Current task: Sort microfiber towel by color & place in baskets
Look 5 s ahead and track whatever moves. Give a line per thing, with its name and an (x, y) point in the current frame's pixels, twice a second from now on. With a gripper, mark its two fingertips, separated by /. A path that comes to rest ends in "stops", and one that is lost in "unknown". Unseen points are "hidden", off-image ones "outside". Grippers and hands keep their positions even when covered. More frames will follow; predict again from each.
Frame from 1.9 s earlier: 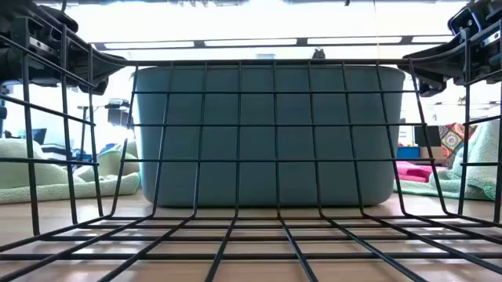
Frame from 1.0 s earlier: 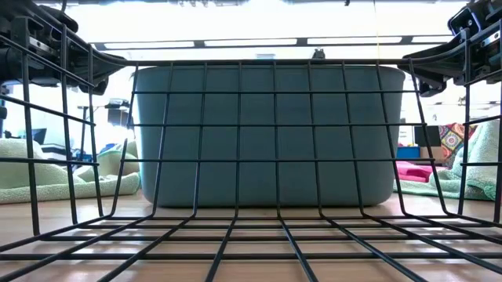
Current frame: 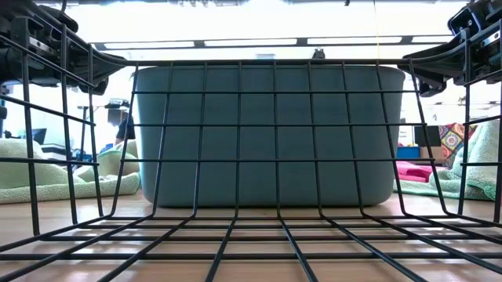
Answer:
left gripper: (128, 60)/(125, 63) (128, 60)/(125, 63) (128, 60)/(125, 63) (128, 60)/(125, 63) (128, 60)/(125, 63) (128, 60)/(125, 63) (130, 63)/(128, 66) (132, 67)/(131, 70) (133, 68)/(132, 71) (133, 68)/(132, 71) (128, 39)/(128, 43)
right gripper: (402, 57)/(397, 66) (402, 57)/(397, 66) (399, 59)/(396, 64) (402, 57)/(396, 65) (402, 55)/(396, 66) (398, 57)/(394, 65) (398, 57)/(394, 65) (398, 57)/(394, 65) (398, 57)/(394, 65) (398, 57)/(394, 65) (396, 37)/(393, 46)

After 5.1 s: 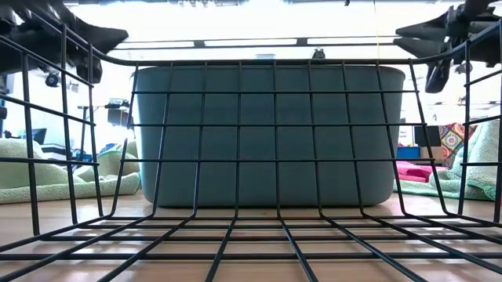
left gripper: (127, 32)/(127, 36) outside outside outside (137, 17)/(133, 19) (130, 49)/(126, 52) (123, 75)/(120, 78) (120, 98)/(116, 101) (119, 109)/(115, 112) (119, 109)/(115, 112) (127, 107)/(122, 110)
right gripper: (395, 31)/(393, 42) (399, 20)/(396, 31) (403, 11)/(401, 20) (410, 9)/(411, 17) (426, 25)/(428, 31) (440, 45)/(443, 50) (443, 65)/(446, 69) (438, 75)/(443, 79) (432, 81)/(437, 85) (426, 84)/(431, 87) (424, 85)/(429, 88)

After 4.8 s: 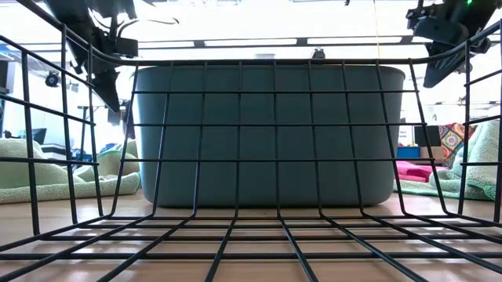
light green microfiber towel: (129, 162) (129, 162) (129, 162) (129, 162) (129, 162) (129, 162) (129, 164) (129, 165) (130, 164) (131, 163) (151, 142)
left gripper: (120, 110)/(116, 112) (137, 102)/(131, 106) (161, 102)/(151, 105) (149, 105)/(139, 108) (138, 109)/(129, 111) (139, 124)/(131, 127) (142, 151)/(134, 153) (142, 163)/(134, 162) (141, 156)/(137, 156) (146, 138)/(142, 138) (163, 106)/(159, 105)
right gripper: (424, 85)/(429, 88) (424, 85)/(428, 88) (424, 85)/(428, 88) (415, 82)/(421, 86) (406, 78)/(413, 83) (401, 74)/(408, 80) stops

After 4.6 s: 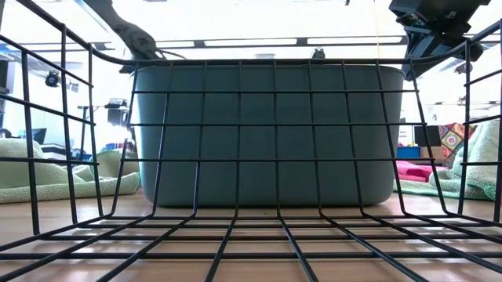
light green microfiber towel: (132, 162) (156, 136) (181, 111) (206, 78) (233, 27) (263, 25) (255, 16) hidden hidden (210, 41) (251, 141)
left gripper: (147, 135)/(143, 135) (167, 98)/(163, 98) (186, 62)/(183, 61) (202, 33)/(198, 31) outside outside outside outside outside outside outside

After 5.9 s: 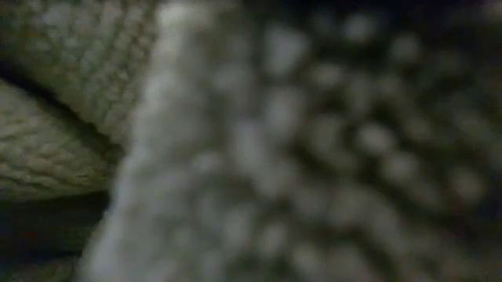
light green microfiber towel: (251, 141) (251, 141) (251, 141) (251, 141) (251, 141) (262, 147) (267, 149) stops

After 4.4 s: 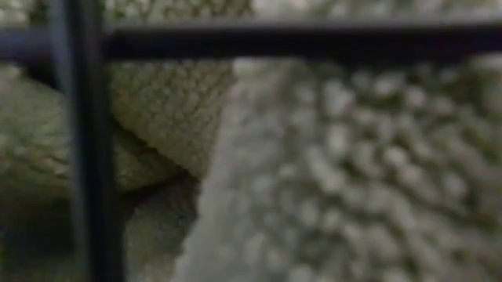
light green microfiber towel: (269, 151) (269, 151) (269, 151) (272, 150) (275, 149) (270, 149) (264, 148) (275, 147) (289, 148) stops
black wire basket: (255, 144) (255, 144) (255, 144) (256, 142) (257, 140) (253, 139) (248, 139) (258, 137) (284, 140) (286, 136) (286, 136)

